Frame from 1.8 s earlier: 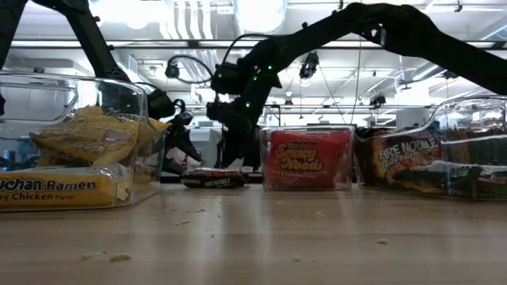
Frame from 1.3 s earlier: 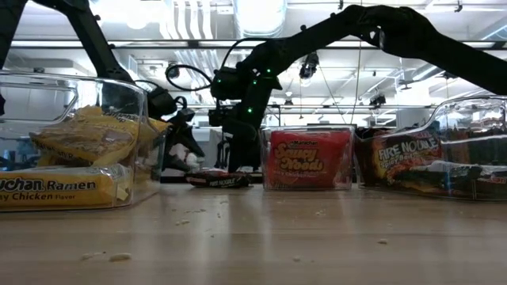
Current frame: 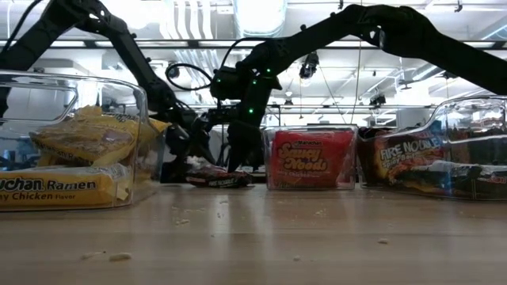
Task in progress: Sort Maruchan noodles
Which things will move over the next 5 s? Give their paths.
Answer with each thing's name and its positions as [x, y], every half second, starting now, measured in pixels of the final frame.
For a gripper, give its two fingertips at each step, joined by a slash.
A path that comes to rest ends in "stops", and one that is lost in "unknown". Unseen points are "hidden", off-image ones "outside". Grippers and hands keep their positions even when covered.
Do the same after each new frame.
black and red Fire Noodle packet: [219, 178] [217, 177] [218, 177] [219, 174] [220, 167] [222, 163] [224, 160] [224, 163] [224, 170] [224, 177] [223, 179]
robot's left gripper: [203, 179]/[213, 165] [204, 175]/[210, 165] [205, 173]/[205, 173] [203, 166]/[203, 166] [208, 150]/[208, 150] [217, 149]/[217, 149] [221, 131]/[221, 130] [222, 131]/[222, 131] [218, 133]/[218, 133] [196, 160]/[196, 160] [192, 165]/[192, 165]
robot's right gripper: [231, 177]/[231, 176] [230, 178]/[230, 178] [230, 174]/[230, 173] [237, 140]/[238, 140] [241, 125]/[242, 131] [240, 124]/[241, 133] [240, 125]/[239, 135] [235, 123]/[232, 133] [234, 127]/[233, 138] [233, 146]/[230, 157] [231, 157]/[226, 167]

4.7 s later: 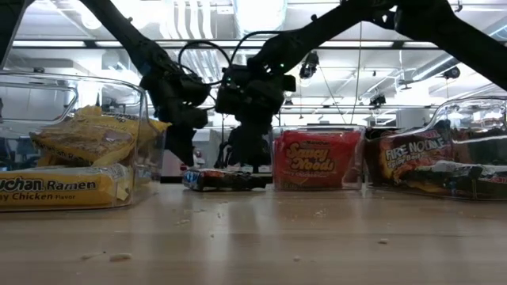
black and red Fire Noodle packet: [224, 180] [223, 178] [221, 176] [218, 165] [217, 165] [216, 166] [212, 166] [208, 166] [206, 166] [206, 165] [214, 159]
robot's left gripper: [192, 165]/[192, 165] [192, 165]/[192, 165] [192, 164]/[192, 164] [203, 153]/[203, 153] [202, 150]/[204, 142] [201, 146]/[203, 132] [197, 147]/[199, 131] [193, 151]/[196, 137] [186, 152]/[188, 144] [186, 152]/[187, 145] [195, 149]/[195, 143]
robot's right gripper: [234, 154]/[229, 165] [228, 170]/[224, 174] [222, 181]/[220, 182] [221, 186]/[219, 187] [221, 187]/[219, 188] [222, 187]/[219, 188] [220, 187]/[217, 187] [214, 186]/[211, 184] [215, 187]/[212, 184] [235, 149]/[232, 151] [236, 114]/[238, 125]

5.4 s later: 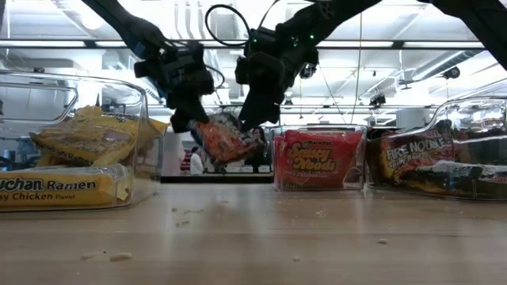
black and red Fire Noodle packet: [226, 139] [229, 132] [232, 125] [235, 120] [236, 119] [239, 114] [244, 108] [245, 108] [245, 109] [251, 108] [277, 103]
robot's left gripper: [207, 129]/[206, 124] [206, 123]/[207, 119] [210, 118]/[211, 113] [216, 110]/[216, 105] [214, 111]/[214, 105] [218, 106]/[217, 101] [224, 97]/[224, 91] [227, 95]/[226, 90] [227, 96]/[227, 88] [224, 90]/[225, 77] [211, 116]/[216, 110]
robot's right gripper: [240, 122]/[242, 132] [239, 94]/[240, 103] [244, 97]/[245, 107] [243, 101]/[243, 112] [245, 96]/[244, 107] [246, 87]/[243, 101] [247, 86]/[243, 100] [244, 87]/[241, 99] [243, 92]/[241, 99] [247, 95]/[246, 103] [258, 74]/[258, 83]

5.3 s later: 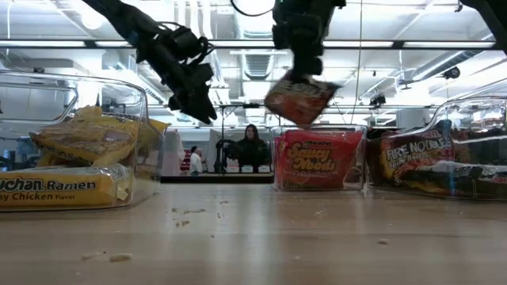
black and red Fire Noodle packet: [301, 99] [345, 69] [428, 62] [467, 117] [449, 135] [443, 139] [437, 143] stops
robot's left gripper: [210, 121]/[216, 117] [214, 116]/[220, 113] [225, 103]/[232, 97] [231, 97]/[237, 89] [232, 96]/[238, 88] [232, 96]/[238, 88] [234, 93]/[239, 85] [211, 37]/[213, 26] [174, 16]/[174, 1] [151, 46]/[148, 30] [147, 75]/[143, 60]
robot's right gripper: [292, 86]/[293, 90] [333, 56]/[335, 63] [405, 54]/[405, 63] [451, 113]/[446, 115] [435, 118]/[428, 122] [416, 93]/[412, 98] [360, 38]/[360, 51] [354, 59]/[353, 70] [364, 84]/[362, 93] [372, 88]/[366, 97] [372, 88]/[366, 98]

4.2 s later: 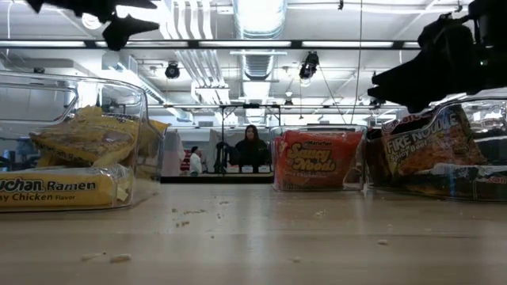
robot's left gripper: [161, 25]/[159, 8] [148, 59]/[144, 43] [148, 77]/[144, 63] [150, 89]/[148, 75] [150, 88]/[148, 74] [142, 65]/[137, 50] [134, 49]/[128, 34] stops
robot's right gripper: [370, 91]/[366, 100] [372, 88]/[366, 98] [372, 89]/[366, 98] [372, 89]/[366, 98] [372, 88]/[366, 98] [375, 66]/[369, 79] [385, 38]/[377, 55] stops

